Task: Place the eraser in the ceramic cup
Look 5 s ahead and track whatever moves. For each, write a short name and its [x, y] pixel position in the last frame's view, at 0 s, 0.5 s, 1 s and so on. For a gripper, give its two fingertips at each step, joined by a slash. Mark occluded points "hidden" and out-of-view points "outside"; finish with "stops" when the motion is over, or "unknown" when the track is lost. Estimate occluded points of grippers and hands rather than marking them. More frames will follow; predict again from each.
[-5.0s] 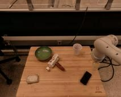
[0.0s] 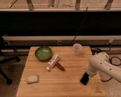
black rectangular eraser: [86, 78] [86, 78] [86, 78] [86, 78] [86, 78] [86, 77] [86, 77] [86, 76] [86, 76] [86, 75] [86, 75]
robot's right gripper: [90, 83]/[81, 71] [90, 84]/[81, 72] [90, 84]/[80, 72] [90, 84]/[80, 72] [91, 83]/[80, 72] [91, 82]/[80, 72] [92, 82]/[81, 72] [90, 81]/[84, 76] [88, 78]/[87, 77] [87, 77]/[86, 76] [87, 74]/[86, 73]

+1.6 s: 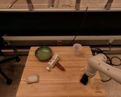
black rectangular eraser: [86, 78] [86, 78] [86, 77] [86, 77] [86, 76] [86, 76] [86, 75] [86, 74] [85, 71] [85, 69] [85, 66]
robot's right gripper: [90, 84]/[80, 72] [91, 83]/[80, 72] [91, 82]/[80, 72] [92, 83]/[82, 73] [89, 81]/[84, 76] [87, 78]/[87, 77] [87, 77]/[86, 76] [87, 74]/[86, 73] [86, 69]/[85, 68] [86, 65]/[85, 64] [85, 61]/[84, 61]

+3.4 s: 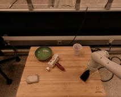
black rectangular eraser: [86, 75] [86, 72] [85, 69] [85, 67] [85, 64] [84, 61] [84, 58] [84, 56] [84, 53] [83, 50] [83, 48]
robot's right gripper: [87, 74]/[86, 73] [86, 70]/[85, 69] [86, 65]/[85, 65] [85, 62]/[85, 62] [85, 59]/[84, 59] [84, 56]/[83, 56] [84, 54]/[83, 53] [84, 52]/[83, 51] [84, 50]/[83, 50] [84, 49]/[83, 48] [83, 47]/[82, 47]

